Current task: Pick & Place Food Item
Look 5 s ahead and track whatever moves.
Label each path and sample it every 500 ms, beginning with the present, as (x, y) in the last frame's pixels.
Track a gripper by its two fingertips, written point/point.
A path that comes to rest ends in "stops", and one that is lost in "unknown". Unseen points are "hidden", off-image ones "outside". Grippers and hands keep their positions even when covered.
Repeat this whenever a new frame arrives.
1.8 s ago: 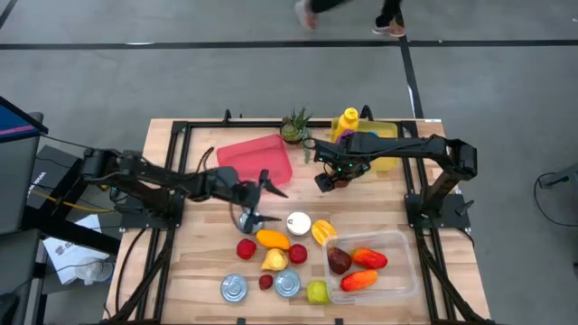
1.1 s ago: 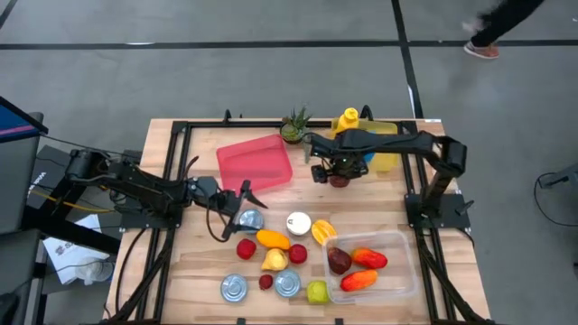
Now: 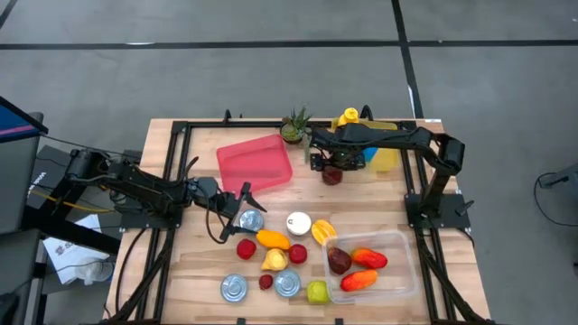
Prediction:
dark red pomegranate: (331, 175) (331, 174) hidden hidden hidden hidden hidden (237, 164) (256, 169) (289, 195) (322, 221)
robot's right gripper: (322, 170)/(342, 169) (322, 169)/(341, 170) (316, 179)/(334, 177) (313, 186)/(327, 182) (288, 186)/(300, 176) (276, 172)/(288, 159) (243, 174)/(252, 157) (231, 170)/(240, 150) (252, 179)/(261, 159) (288, 203)/(296, 183) (327, 231)/(334, 211)

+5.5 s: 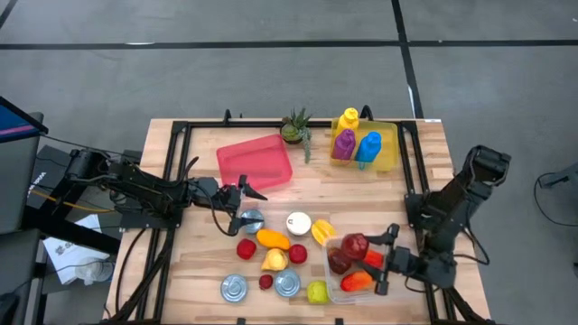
dark red pomegranate: (355, 246) (354, 253) (349, 259) (347, 261) (347, 262) (351, 264) (360, 266) stops
robot's left gripper: (268, 201)/(264, 221) (268, 197)/(265, 217) (268, 196)/(266, 216) (268, 196)/(266, 216) (268, 196)/(266, 216) (268, 196)/(266, 216) (270, 194)/(268, 214) (285, 199)/(281, 219) stops
robot's right gripper: (352, 259)/(357, 239) (357, 270)/(360, 249) (348, 277)/(346, 257) (348, 267)/(349, 249) (351, 270)/(351, 252) (346, 273)/(348, 248) (333, 260)/(336, 233) (312, 229)/(319, 205) (318, 218)/(324, 201) (315, 227)/(319, 208) (316, 228)/(321, 210)

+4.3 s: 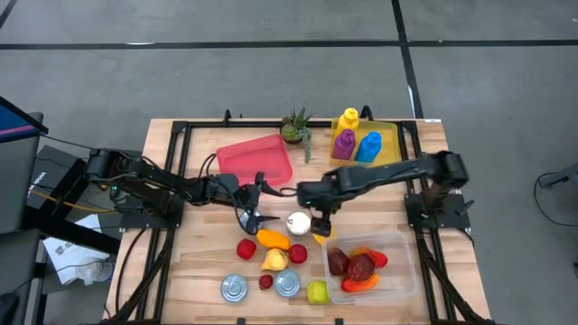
yellow star fruit: (324, 233) (324, 233) (324, 233) (324, 233) (326, 231) (331, 228) (321, 226) (301, 226) (281, 226) (254, 240) (226, 258)
robot's left gripper: (284, 198)/(281, 218) (283, 199)/(280, 219) (270, 188)/(268, 209) (254, 182)/(253, 203) (254, 182)/(253, 203) (253, 180)/(253, 201) (253, 179)/(253, 200) (255, 184)/(254, 205) (264, 192)/(261, 213) stops
robot's right gripper: (315, 224)/(319, 205) (316, 229)/(320, 211) (317, 228)/(321, 210) (318, 231)/(323, 214) (322, 232)/(326, 214) (323, 222)/(323, 221) (315, 218)/(315, 218) (292, 203)/(292, 203) (276, 220)/(276, 220) (242, 245)/(242, 245) (230, 275)/(230, 275)

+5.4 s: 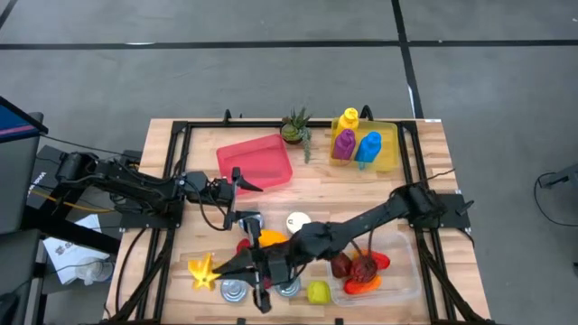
yellow star fruit: (203, 272) (199, 269) (233, 258) (273, 245) (301, 238) (331, 247) (347, 257) (345, 262) stops
robot's right gripper: (214, 276)/(214, 276) (207, 269)/(207, 269) (246, 268)/(246, 268) (280, 246)/(280, 246) (306, 239)/(306, 239) (328, 243)/(328, 243) (346, 252)/(346, 252) (343, 262)/(343, 258) (333, 259)/(335, 241) (298, 250)/(299, 229) (281, 245)/(282, 227)

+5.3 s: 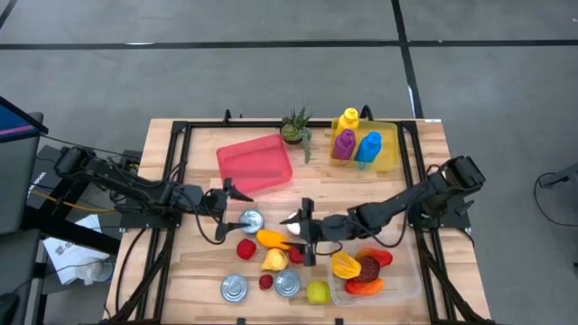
bright red apple: (246, 248) (246, 248) (246, 248) (246, 248) (246, 248) (246, 248) (246, 249) (247, 247) (254, 234) (258, 220) (263, 207)
robot's left gripper: (254, 201)/(251, 224) (254, 195)/(253, 217) (253, 194)/(253, 217) (243, 218)/(240, 240) (246, 239)/(241, 261) (248, 238)/(242, 260) (248, 239)/(242, 261) (249, 241)/(245, 259) (257, 226)/(257, 244) (261, 209)/(261, 226) (268, 201)/(266, 216)
robot's right gripper: (279, 239)/(280, 222) (273, 218)/(276, 198) (278, 222)/(280, 203) (281, 222)/(282, 203) (281, 222)/(282, 203) (281, 222)/(282, 203) (280, 222)/(282, 203) (280, 222)/(281, 203) (276, 228)/(277, 208) (281, 228)/(282, 211) (275, 217)/(279, 205)

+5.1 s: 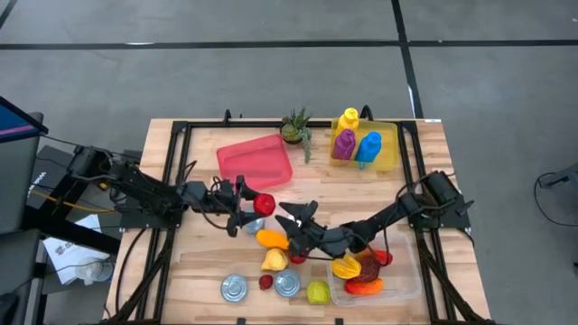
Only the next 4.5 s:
bright red apple: (264, 204) (264, 197) (264, 192) (264, 190) (264, 187) (264, 187) (264, 186) (265, 188) (265, 197) (255, 228)
robot's left gripper: (268, 198)/(266, 214) (269, 190)/(267, 206) (268, 185)/(267, 201) (268, 185)/(267, 200) (268, 181)/(267, 196) (268, 181)/(267, 196) (268, 181)/(267, 196) (269, 182)/(266, 202) (264, 191)/(259, 216) (259, 198)/(256, 222)
robot's right gripper: (275, 216)/(280, 204) (277, 198)/(283, 185) (275, 208)/(281, 190) (271, 203)/(278, 185) (266, 201)/(272, 183) (264, 195)/(269, 179) (265, 191)/(268, 181) (266, 190)/(270, 181) (270, 194)/(274, 185) (256, 236)/(257, 225)

